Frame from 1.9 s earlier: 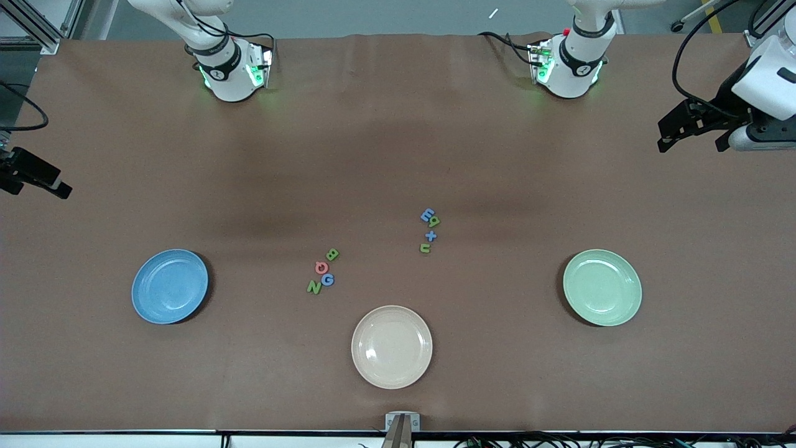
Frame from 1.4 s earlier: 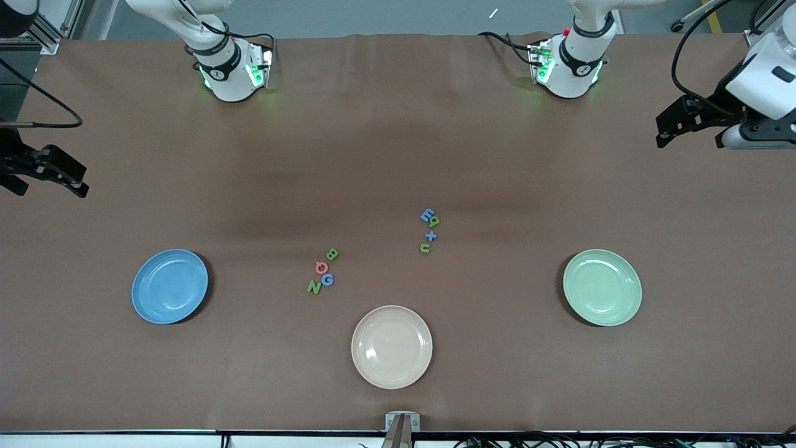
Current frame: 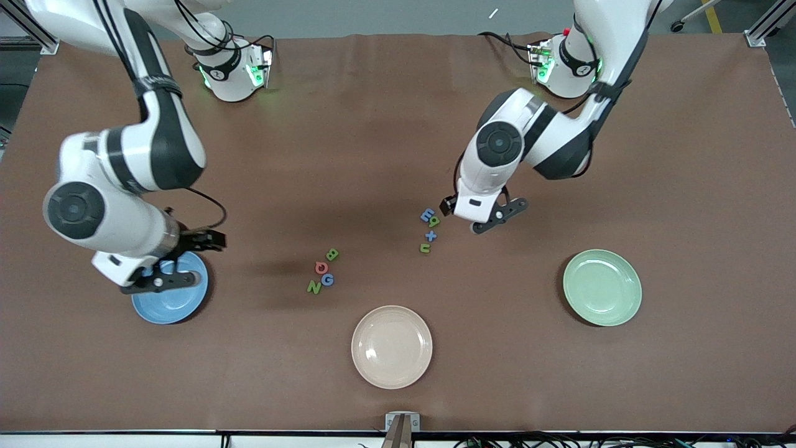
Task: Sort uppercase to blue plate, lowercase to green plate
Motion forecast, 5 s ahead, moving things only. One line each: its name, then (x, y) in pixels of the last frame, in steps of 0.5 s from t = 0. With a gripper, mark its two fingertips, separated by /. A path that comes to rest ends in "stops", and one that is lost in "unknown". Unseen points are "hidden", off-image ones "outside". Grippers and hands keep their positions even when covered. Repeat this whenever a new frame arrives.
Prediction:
green letter B: (332, 255) (332, 255) hidden hidden hidden (307, 260) hidden hidden (168, 287) hidden (168, 287)
robot's left gripper: (453, 210)/(484, 193) (428, 220)/(450, 202) (420, 224)/(439, 206) (418, 224)/(435, 206) (419, 223)/(434, 207) (422, 222)/(430, 212) (427, 227)/(436, 216) (503, 259)/(514, 248) (578, 274)/(591, 267) (608, 286)/(623, 280) (565, 286)/(599, 279)
robot's right gripper: (178, 252)/(219, 247) (276, 257)/(309, 267) (318, 254)/(346, 268) (319, 251)/(342, 263) (328, 256)/(335, 260) (324, 255)/(332, 259) (258, 275)/(267, 277) (169, 288)/(178, 287) (156, 290)/(171, 287) (183, 293)/(216, 289) (253, 283)/(286, 279)

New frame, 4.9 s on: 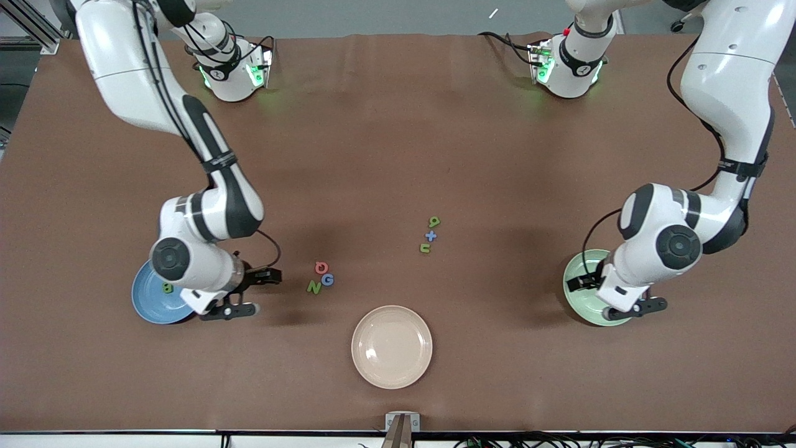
red letter Q: (321, 268) hidden (321, 268) hidden hidden hidden hidden (182, 305) stops
robot's left gripper: (574, 287)/(606, 280) (495, 261)/(528, 263) (443, 231)/(471, 238) (426, 218)/(451, 225) (420, 213)/(442, 222) (423, 216)/(438, 223) (428, 221)/(437, 225) (440, 228)/(450, 232) (494, 247)/(505, 249) (557, 265)/(569, 266) (587, 277)/(599, 277)
robot's right gripper: (245, 285)/(278, 280) (290, 276)/(322, 270) (299, 272)/(330, 267) (309, 270)/(330, 267) (310, 272)/(322, 270) (238, 297)/(251, 296) (177, 300)/(190, 297) (168, 301)/(194, 293) (215, 296)/(248, 295) (290, 274)/(319, 285) (313, 275)/(340, 285)

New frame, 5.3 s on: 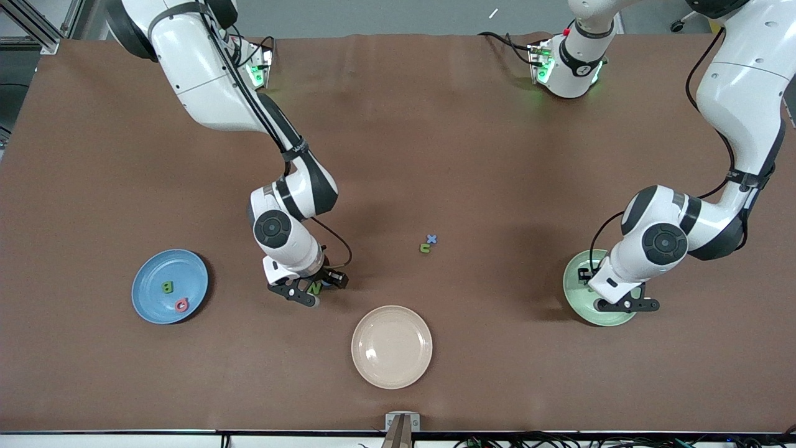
blue letter G: hidden (327, 279) hidden hidden hidden hidden hidden hidden (184, 290) stops
blue letter x: (432, 239) (432, 239) hidden hidden hidden hidden hidden hidden hidden hidden (582, 287)
robot's left gripper: (588, 281)/(608, 281) (526, 272)/(562, 276) (443, 241)/(475, 242) (420, 239)/(449, 237) (418, 242)/(439, 241) (420, 242)/(439, 242) (424, 242)/(433, 241) (437, 246)/(446, 245) (495, 265)/(505, 263) (557, 280)/(567, 277) (587, 283)/(597, 280)
robot's right gripper: (317, 276)/(341, 285) (323, 278)/(338, 283) (325, 280)/(336, 284) (305, 285)/(316, 289) (210, 297)/(222, 297) (168, 291)/(182, 289) (175, 292)/(203, 288) (253, 287)/(282, 293) (289, 290)/(315, 298) (299, 293)/(316, 297) (300, 297)/(310, 300)

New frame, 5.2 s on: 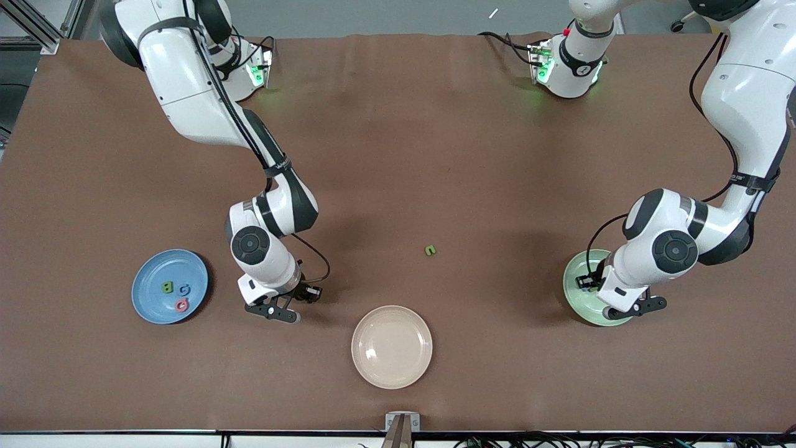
green letter N: hidden hidden hidden (209, 302) hidden hidden hidden hidden hidden (187, 304) (189, 300)
robot's left gripper: (584, 284)/(602, 280) (539, 281)/(572, 271) (447, 258)/(477, 241) (425, 253)/(447, 239) (427, 253)/(445, 242) (423, 253)/(441, 244) (421, 253)/(439, 244) (421, 253)/(439, 244) (421, 253)/(439, 244) (423, 253)/(440, 245) (426, 253)/(434, 249)
robot's right gripper: (300, 297)/(310, 300) (279, 304)/(289, 306) (207, 310)/(218, 309) (167, 304)/(167, 304) (188, 308)/(204, 302) (188, 335)/(210, 308) (199, 324)/(215, 296) (204, 318)/(217, 296) (209, 312)/(215, 301) (208, 318)/(215, 307) (177, 305)/(184, 294)

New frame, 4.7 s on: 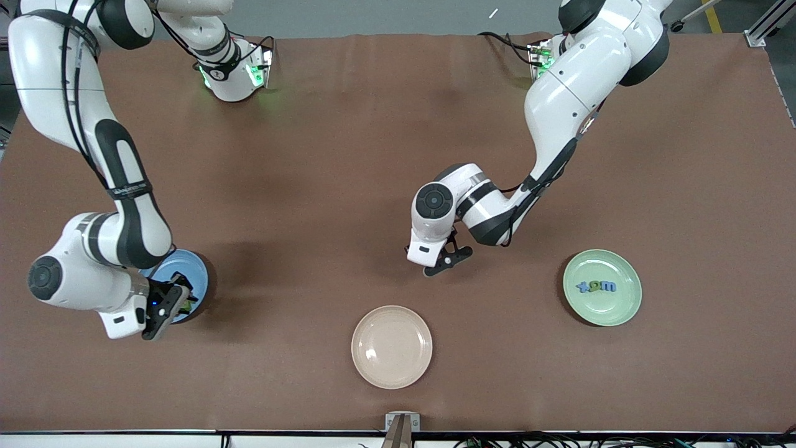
robot's left gripper: (424, 253)/(437, 246) (431, 263)/(439, 259) (496, 283)/(505, 280) (553, 288)/(564, 285) (601, 285)/(612, 282) (598, 285)/(616, 280) (597, 291)/(639, 284) (613, 264)/(663, 256) (634, 218)/(686, 207) (639, 178)/(696, 170) (652, 150)/(709, 143)
robot's right gripper: (186, 311)/(194, 300) (171, 307)/(185, 287) (129, 321)/(160, 296) (87, 284)/(127, 265) (54, 237)/(100, 227) (36, 190)/(84, 190) (29, 170)/(77, 172) (30, 171)/(78, 173) (39, 166)/(87, 168) (24, 167)/(74, 168) (19, 172)/(69, 174)

